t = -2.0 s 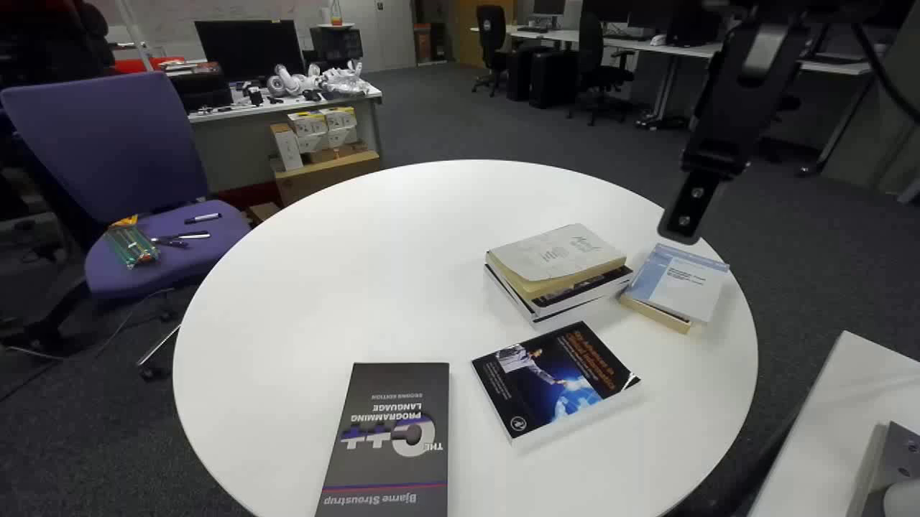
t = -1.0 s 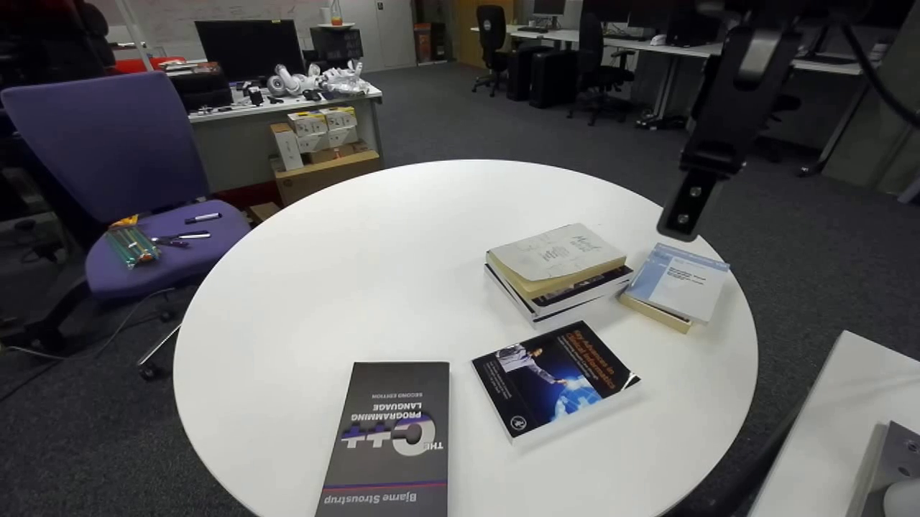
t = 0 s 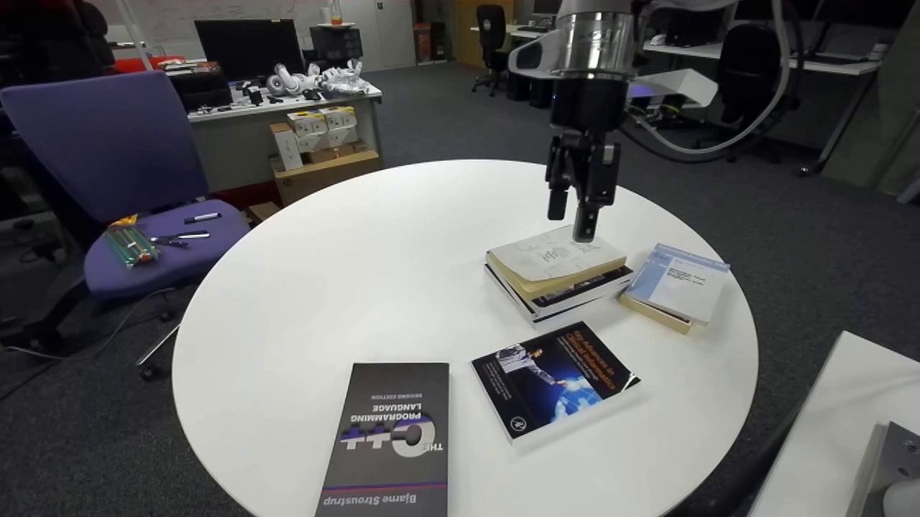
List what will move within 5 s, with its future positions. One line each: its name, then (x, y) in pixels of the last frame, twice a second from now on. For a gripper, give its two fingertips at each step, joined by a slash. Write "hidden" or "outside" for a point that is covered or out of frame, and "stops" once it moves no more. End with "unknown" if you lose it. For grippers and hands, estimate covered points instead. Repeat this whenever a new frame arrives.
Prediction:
dark grey C++ programming book: (391, 447) (391, 447) (391, 447) (391, 447) (391, 447) (391, 447) (391, 447) (391, 447) (390, 450) (389, 453) (387, 465)
gripper: (556, 219)/(582, 240) (546, 221)/(571, 242) (547, 223)/(571, 244) (519, 236)/(531, 254) (449, 282)/(460, 297) (415, 314)/(424, 331) (416, 314)/(424, 331) (422, 351)/(430, 369) (417, 365)/(427, 384) (420, 374)/(430, 392) (422, 385)/(427, 393)

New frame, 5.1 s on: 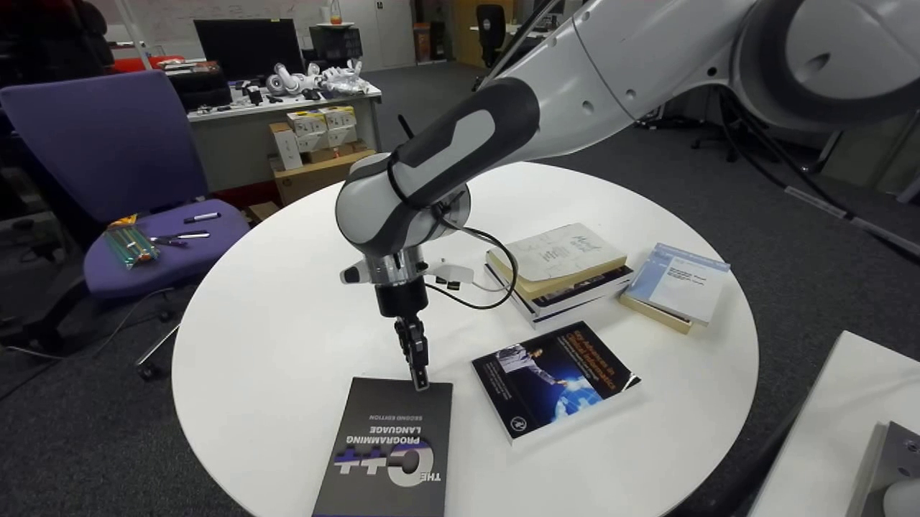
dark grey C++ programming book: (387, 468) (384, 482) (384, 485) (384, 485) (384, 485) (384, 485) (384, 485) (384, 485) (384, 485) (384, 489) (383, 493)
gripper: (421, 383)/(424, 388) (409, 388)/(409, 388) (401, 388)/(402, 389) (398, 384)/(403, 394) (375, 365)/(385, 386) (356, 392)/(363, 412) (338, 398)/(343, 414) (341, 388)/(345, 400) (351, 402)/(355, 415) (347, 409)/(351, 423) (333, 411)/(339, 419)

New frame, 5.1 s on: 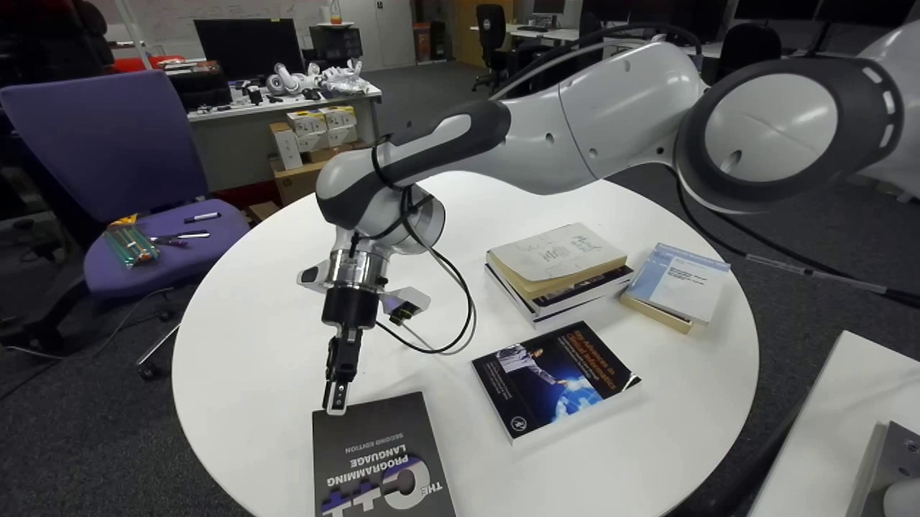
dark grey C++ programming book: (382, 494) (382, 492) (382, 486) (383, 483) (388, 480) (400, 475) (422, 427) (449, 350) (460, 280) (453, 245) (428, 227)
gripper: (332, 410)/(338, 417) (341, 409)/(349, 409) (367, 426)/(379, 422) (384, 432)/(394, 431) (391, 435)/(394, 435) (412, 436)/(412, 436) (422, 386)/(422, 386) (437, 311)/(437, 311) (451, 245)/(451, 245) (444, 211)/(444, 212) (421, 194)/(421, 194)

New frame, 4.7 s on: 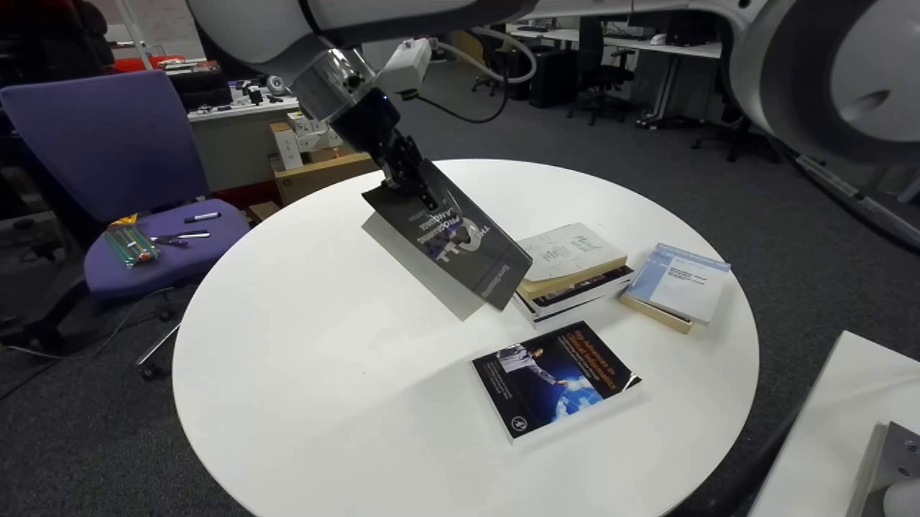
dark grey C++ programming book: (447, 241) (419, 220) (372, 205) (393, 229) (387, 246) (417, 236) (450, 216) (490, 183) (531, 152) (577, 133) (645, 130)
gripper: (438, 207)/(438, 208) (415, 183)/(415, 184) (380, 175)/(380, 175) (363, 180)/(362, 181) (369, 189)/(368, 189) (393, 198)/(393, 199) (417, 170)/(416, 170) (448, 126)/(448, 127) (499, 98)/(499, 99) (596, 69)/(595, 70) (684, 37)/(683, 38)

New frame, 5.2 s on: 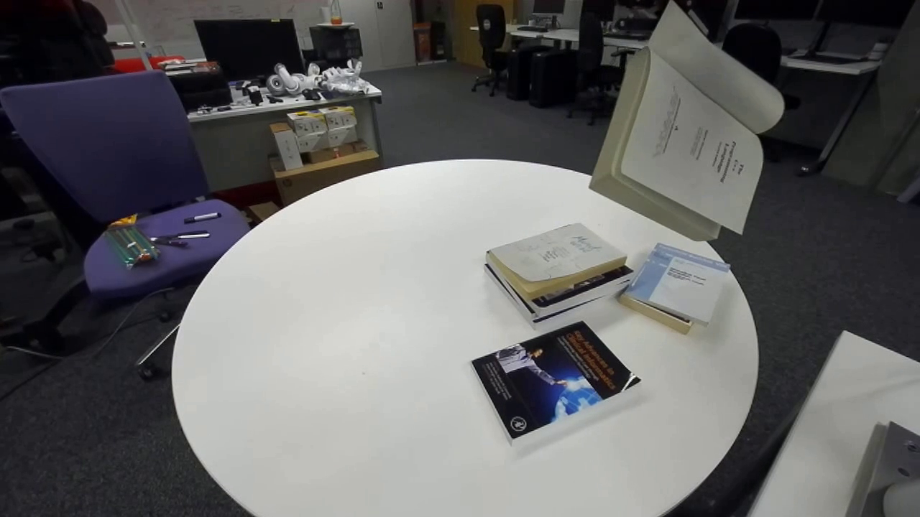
dark grey C++ programming book: (680, 132) (652, 154) (639, 173) (624, 178) (611, 177) (600, 188) (598, 199) (596, 204) (587, 198) (578, 191) (592, 174)
gripper: (700, 39)/(699, 40) (674, 76)/(674, 77) (650, 103)/(650, 104) (634, 113)/(634, 114) (621, 114)/(621, 115) (607, 122)/(607, 123) (603, 141)/(603, 141) (594, 143)/(593, 143) (576, 135)/(576, 135) (583, 121)/(582, 121) (598, 100)/(598, 101)

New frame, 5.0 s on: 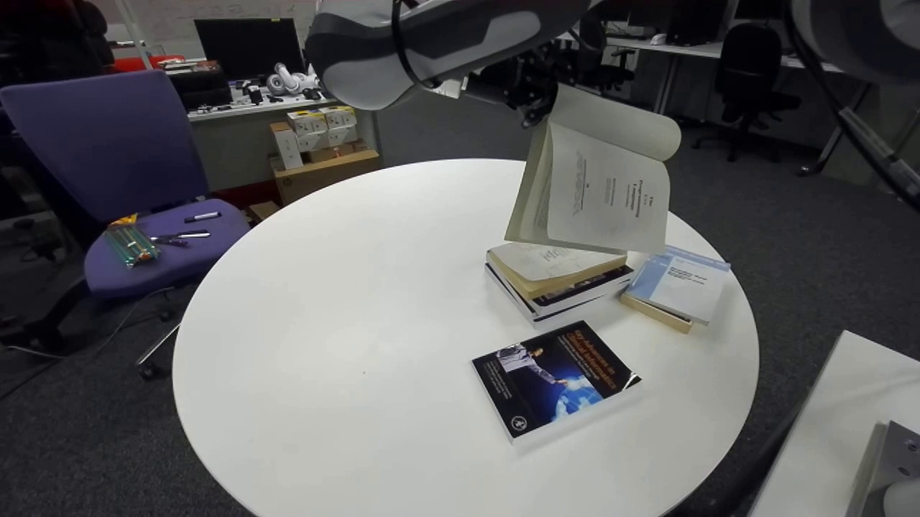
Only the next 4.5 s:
dark grey C++ programming book: (592, 174) (608, 181) (618, 204) (615, 218) (605, 226) (592, 225) (582, 222) (577, 216) (575, 218) (575, 230)
gripper: (598, 100)/(598, 101) (612, 110)/(612, 110) (618, 140)/(618, 140) (618, 159)/(618, 160) (602, 169)/(602, 170) (578, 167)/(578, 168) (564, 163)/(563, 164) (558, 155)/(558, 156) (551, 160)/(551, 160) (534, 180)/(534, 181)

